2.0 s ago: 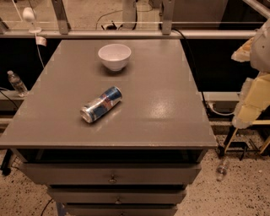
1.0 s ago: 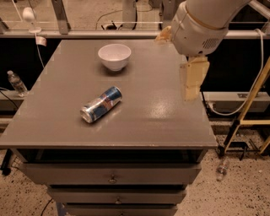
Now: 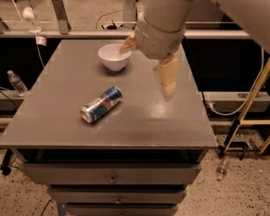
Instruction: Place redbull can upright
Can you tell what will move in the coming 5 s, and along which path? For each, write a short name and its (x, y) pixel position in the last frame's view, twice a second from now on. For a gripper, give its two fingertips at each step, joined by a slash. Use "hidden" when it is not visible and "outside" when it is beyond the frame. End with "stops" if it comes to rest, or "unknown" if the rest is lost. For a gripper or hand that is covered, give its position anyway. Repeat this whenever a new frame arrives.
Red Bull can: (102, 105) (102, 105) (102, 105) (102, 105) (102, 105) (102, 105) (103, 104) (107, 92) (113, 79) (110, 76) (113, 76)
robot gripper: (120, 52)/(167, 99) (98, 68)/(150, 98) (85, 78)/(138, 99) (82, 84)/(134, 103) (84, 87)/(133, 105) (96, 93)/(126, 105) (104, 92)/(123, 100) (108, 79)/(126, 89) (115, 65)/(132, 78) (111, 62)/(128, 75) (113, 60)/(131, 73)

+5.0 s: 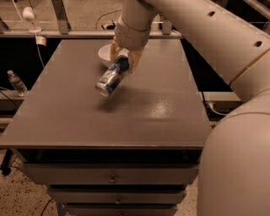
Red Bull can: (113, 76) (133, 67) (154, 60) (169, 59) (175, 60) (175, 61) (175, 62) (175, 62) (175, 62) (165, 69) (157, 72)
robot gripper: (113, 60)/(131, 73) (130, 53)/(150, 62) (149, 46)/(170, 54) (162, 44)/(183, 51) (167, 44)/(187, 50) (167, 45)/(183, 47) (167, 46)/(173, 39) (165, 45)/(171, 38) (166, 46)/(172, 38) (156, 54)/(161, 47) (147, 60)/(154, 51)

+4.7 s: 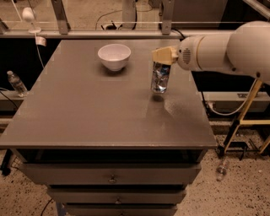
Red Bull can: (161, 71) (154, 73) (147, 74) stops
robot gripper: (152, 57)/(158, 50) (144, 62)/(153, 51) (137, 67)/(148, 52) (134, 69)/(144, 52) (133, 68)/(143, 51) (134, 67)/(143, 52) (135, 65)/(143, 52) (136, 65)/(143, 52) (137, 66)/(145, 53) (137, 66)/(145, 53) (136, 70)/(148, 52)

